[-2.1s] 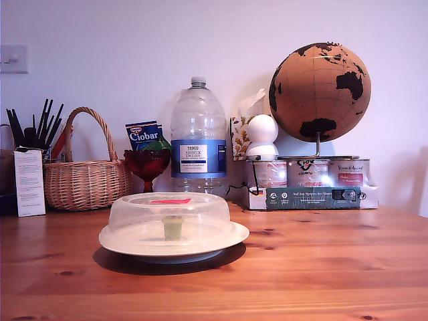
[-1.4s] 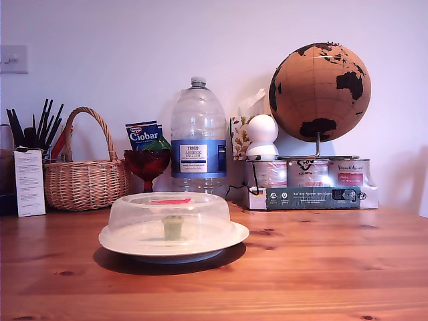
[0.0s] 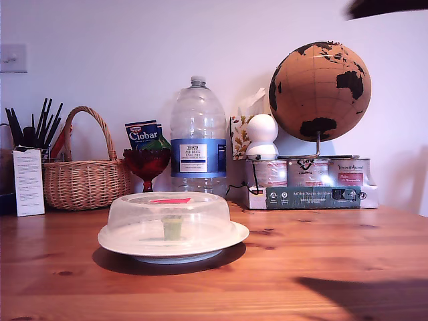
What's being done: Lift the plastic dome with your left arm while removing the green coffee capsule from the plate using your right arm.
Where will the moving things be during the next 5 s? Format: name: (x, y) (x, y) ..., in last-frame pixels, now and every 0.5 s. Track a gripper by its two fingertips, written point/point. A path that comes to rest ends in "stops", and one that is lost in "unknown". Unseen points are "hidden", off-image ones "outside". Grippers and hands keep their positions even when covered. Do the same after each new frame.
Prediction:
clear plastic dome with red tab: (170, 222) (170, 222) (170, 222) (170, 222) (170, 222) (170, 222) (170, 222) (169, 222) (161, 224) (150, 226) (150, 226)
left gripper: outside outside (74, 127)/(73, 125) (114, 161)/(113, 158) (134, 181)/(133, 178) (138, 190)/(137, 188) (136, 196)/(135, 194) (136, 196)/(135, 194) (135, 198)/(134, 195) (132, 200)/(132, 198) (132, 201)/(131, 198)
right gripper: (346, 13)/(347, 17) (280, 63)/(282, 67) (229, 104)/(237, 112) (201, 132)/(223, 151) (180, 152)/(207, 174) (168, 165)/(194, 185) (168, 174)/(194, 192) (162, 183)/(190, 200) (153, 180)/(181, 199) (141, 177)/(167, 196) (140, 175)/(162, 194)

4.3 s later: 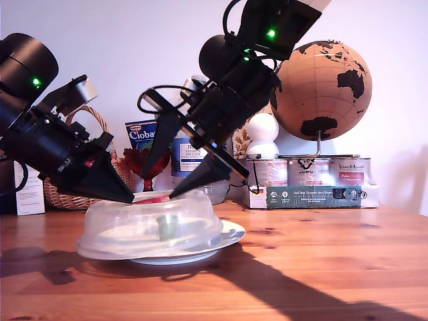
clear plastic dome with red tab: (150, 226) (150, 226) (150, 226) (150, 225) (149, 225) (148, 226) (144, 215) (144, 205) (167, 192) (217, 175) (257, 168)
left gripper: (132, 200)/(132, 197) (132, 201)/(131, 198) (131, 202)/(131, 199) (131, 202)/(130, 199) (131, 202)/(130, 199) (130, 201)/(130, 198) (124, 184)/(123, 182) (103, 168)/(102, 166) (101, 150)/(99, 148) (109, 149)/(107, 146) (125, 165)/(123, 162)
right gripper: (142, 177)/(169, 197) (140, 176)/(164, 195) (139, 175)/(159, 193) (138, 179)/(155, 194) (139, 192)/(152, 200) (137, 196)/(147, 201) (133, 183)/(141, 188) (133, 172)/(141, 177) (153, 162)/(162, 166) (201, 149)/(208, 153) (240, 145)/(247, 149)

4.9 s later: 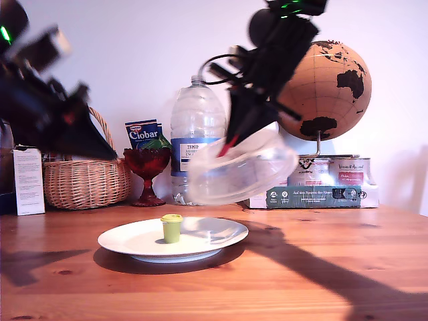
clear plastic dome with red tab: (241, 167) (320, 173) (318, 172) (317, 172) (317, 172) (297, 170) (260, 167) (203, 162) (190, 179) (177, 204) (174, 217)
green coffee capsule: (172, 228) (172, 228) (172, 228) (171, 228) (171, 226) (165, 194) (142, 177) (99, 184) (98, 184) (97, 187) (96, 189)
left gripper: (116, 158)/(115, 155) (162, 195)/(155, 191) (171, 197)/(154, 192) (180, 216)/(170, 212) (185, 226)/(181, 222) (179, 193)/(174, 191) (155, 175)/(150, 173) (113, 183)/(107, 181) (112, 184)/(106, 182) (111, 186)/(105, 184) (110, 189)/(104, 187)
right gripper: (225, 143)/(232, 147) (300, 152)/(306, 155) (297, 151)/(304, 154) (296, 151)/(303, 154) (296, 151)/(303, 154) (279, 147)/(287, 150) (245, 141)/(253, 145) (191, 134)/(199, 138) (181, 149)/(189, 154) (170, 173)/(178, 179) (167, 186)/(175, 192)

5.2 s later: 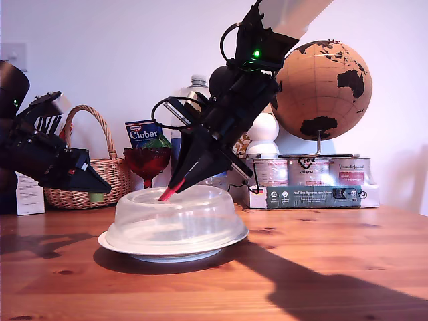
green coffee capsule: (96, 190) (95, 192) (94, 195) (90, 206) (86, 220) (83, 229) stops
left gripper: (110, 190)/(104, 188) (110, 192)/(104, 190) (109, 194)/(103, 192) (105, 205)/(99, 203) (102, 220)/(96, 217) (101, 228)/(93, 224) (105, 223)/(89, 217) (107, 198)/(93, 194) (108, 142)/(104, 140) (111, 131)/(108, 129) (113, 120)/(112, 117)
right gripper: (168, 187)/(177, 193) (170, 177)/(184, 185) (172, 167)/(190, 178) (175, 138)/(196, 152) (185, 128)/(205, 142) (193, 130)/(213, 142) (193, 129)/(212, 142) (194, 130)/(211, 142) (200, 133)/(204, 137) (206, 96)/(210, 100) (212, 59)/(215, 63)

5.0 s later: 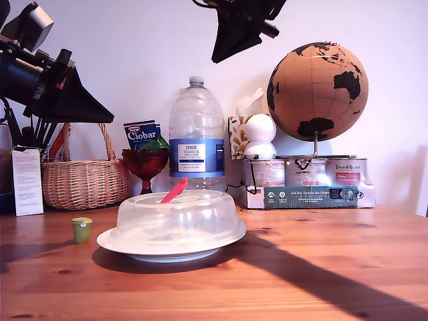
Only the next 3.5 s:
left gripper: (113, 120)/(112, 117) (114, 116)/(112, 114) (114, 113)/(113, 110) (115, 110)/(114, 108) (148, 106)/(147, 104) (150, 72)/(148, 69) (167, 25)/(166, 22) (172, 19)/(171, 16)
right gripper: (212, 59)/(215, 63) outside outside (220, 18)/(223, 21) (222, 50)/(225, 53) (219, 11)/(221, 15) outside (211, 12)/(215, 19)

